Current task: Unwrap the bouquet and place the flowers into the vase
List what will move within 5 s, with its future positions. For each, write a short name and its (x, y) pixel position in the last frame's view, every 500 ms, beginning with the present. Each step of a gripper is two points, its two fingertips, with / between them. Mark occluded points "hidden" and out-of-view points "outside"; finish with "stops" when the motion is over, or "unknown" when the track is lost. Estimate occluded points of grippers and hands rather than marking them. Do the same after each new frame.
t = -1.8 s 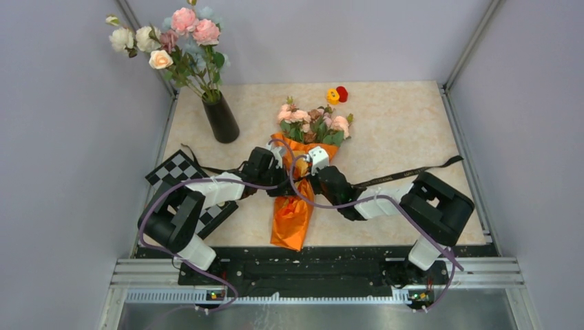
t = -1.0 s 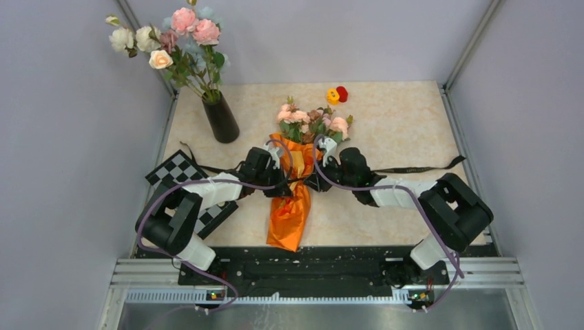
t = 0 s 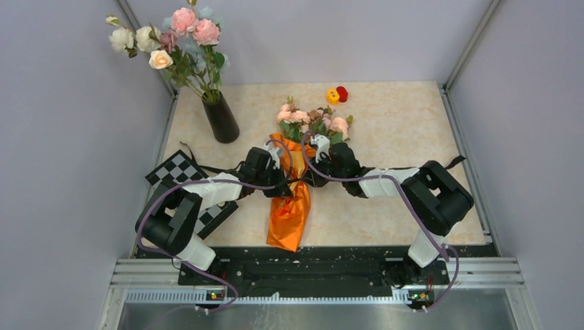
robot's right gripper: (301, 178)/(303, 177) (300, 179)/(303, 177) (299, 177)/(299, 177) (312, 176)/(312, 175) (316, 175)/(316, 175) (318, 179)/(319, 178) (319, 177)/(325, 175) (312, 182)/(317, 179) stops

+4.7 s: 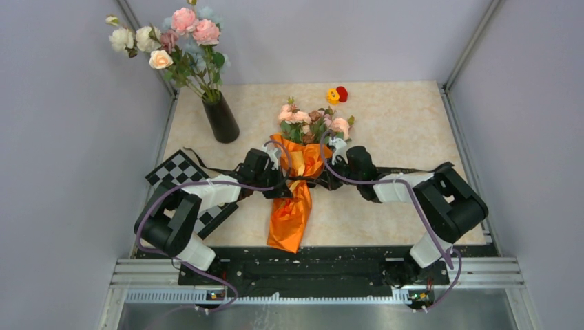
robot's left gripper: (293, 196)/(293, 196) (292, 196)/(292, 196) (291, 196)/(291, 196) (290, 196)/(290, 196) (290, 196)/(290, 196) (290, 196)/(290, 196) (290, 196)/(290, 196) (290, 196)/(290, 196) (290, 196)/(290, 196) (289, 195)/(289, 195) (280, 193)/(288, 193)
robot's right gripper: (315, 180)/(315, 180) (318, 179)/(318, 179) (327, 187)/(327, 187) (328, 185)/(331, 185) (323, 179)/(331, 175) (315, 182)/(321, 178) (311, 184)/(316, 180) (312, 183)/(313, 183) (316, 180)/(316, 180) (345, 176)/(345, 176) (354, 182)/(354, 182)

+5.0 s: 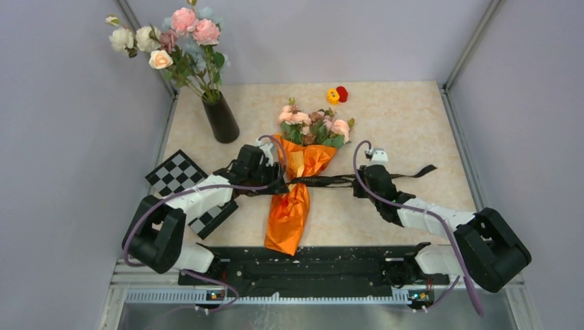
black ribbon with gold lettering: (324, 181) (324, 181) (324, 181) (324, 181) (324, 181) (324, 181) (324, 181) (324, 181) (320, 181) (315, 183) (309, 186)
robot's left gripper: (279, 190)/(289, 190) (296, 177)/(304, 182) (313, 179)/(319, 184) (312, 183)/(316, 188) (314, 182)/(318, 188) (311, 177)/(315, 185) (308, 182)/(311, 187) (308, 183)/(308, 183) (299, 179)/(299, 179) (273, 183)/(273, 183) (263, 190)/(266, 189)
robot's right gripper: (354, 182)/(354, 182) (352, 180)/(353, 180) (352, 180)/(352, 180) (352, 180)/(352, 180) (352, 179)/(352, 179) (352, 180)/(352, 180) (351, 180)/(352, 180) (353, 181)/(353, 181) (357, 180)/(357, 180) (360, 184)/(360, 184) (359, 184)/(365, 186)

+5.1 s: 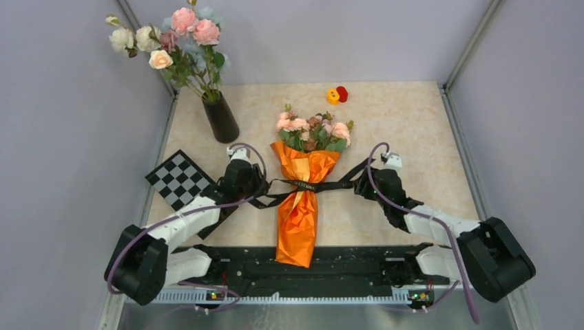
robot's left gripper: (261, 187)/(269, 185) (278, 170)/(295, 175) (291, 177)/(309, 189) (297, 179)/(306, 186) (298, 180)/(305, 185) (303, 180)/(303, 180) (293, 173)/(293, 173) (248, 167)/(248, 167) (224, 184)/(224, 184) (217, 189)/(234, 176) (231, 188)/(250, 178)
robot's right gripper: (355, 181)/(367, 184) (335, 174)/(353, 170) (326, 183)/(343, 177) (330, 186)/(339, 183) (333, 186)/(336, 185) (334, 185)/(334, 185) (342, 175)/(342, 175) (369, 170)/(369, 171) (377, 177)/(377, 177) (371, 169)/(386, 174) (341, 177)/(354, 173)

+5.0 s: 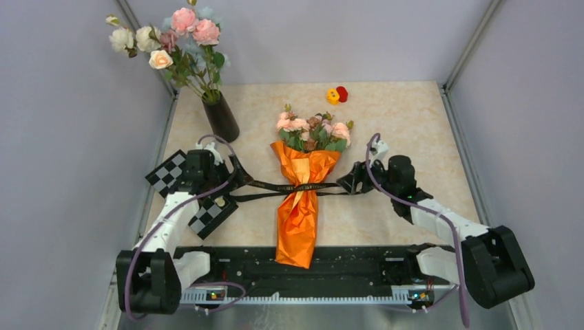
black ribbon with gold lettering: (298, 187) (298, 187) (298, 187) (298, 187) (298, 188) (298, 187) (305, 189) (312, 192) stops
robot's left gripper: (234, 188)/(253, 179) (260, 188)/(279, 183) (266, 184)/(282, 178) (264, 179)/(278, 174) (259, 177)/(273, 171) (245, 179)/(258, 172) (237, 183)/(252, 175) (243, 187)/(259, 181) (264, 194)/(282, 189) (277, 206)/(293, 201) (290, 207)/(292, 206)
robot's right gripper: (337, 180)/(350, 174) (321, 187)/(332, 179) (316, 187)/(325, 179) (318, 186)/(324, 181) (320, 186)/(323, 184) (334, 174)/(334, 174) (378, 156)/(378, 156) (408, 158)/(409, 159) (374, 161)/(396, 168) (315, 199)/(330, 197) (310, 205)/(313, 205)

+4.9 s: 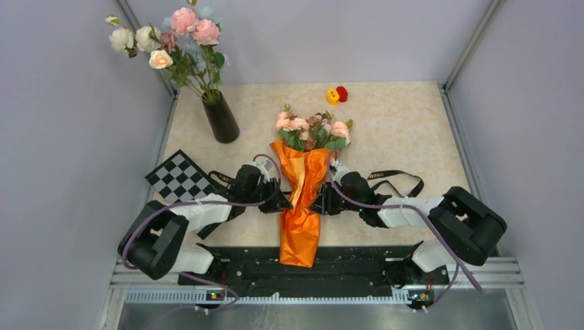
orange wrapping paper: (301, 201) (303, 189) (302, 173) (300, 175) (300, 175) (300, 175) (300, 175) (300, 175) (304, 176) (313, 178) (315, 178)
bunch of pink flowers: (311, 140) (304, 132) (293, 121) stops
black ribbon with gold lettering: (312, 192) (311, 189) (308, 178) stops
robot's left gripper: (289, 208)/(293, 206) (293, 202)/(294, 201) (294, 188)/(297, 187) (268, 184)/(289, 178) (231, 149)/(256, 145) (225, 159)/(250, 155) (221, 158)/(246, 153) (220, 158)/(245, 154) (223, 159)/(248, 155) (240, 161)/(262, 157) (283, 175)/(299, 171)
robot's right gripper: (309, 207)/(314, 206) (311, 193)/(312, 193) (310, 178)/(311, 177) (311, 173)/(325, 168) (304, 169)/(316, 166) (288, 177)/(298, 176) (287, 176)/(293, 175) (291, 173)/(291, 173) (317, 163)/(317, 163) (337, 169)/(337, 169) (339, 169)/(339, 169)

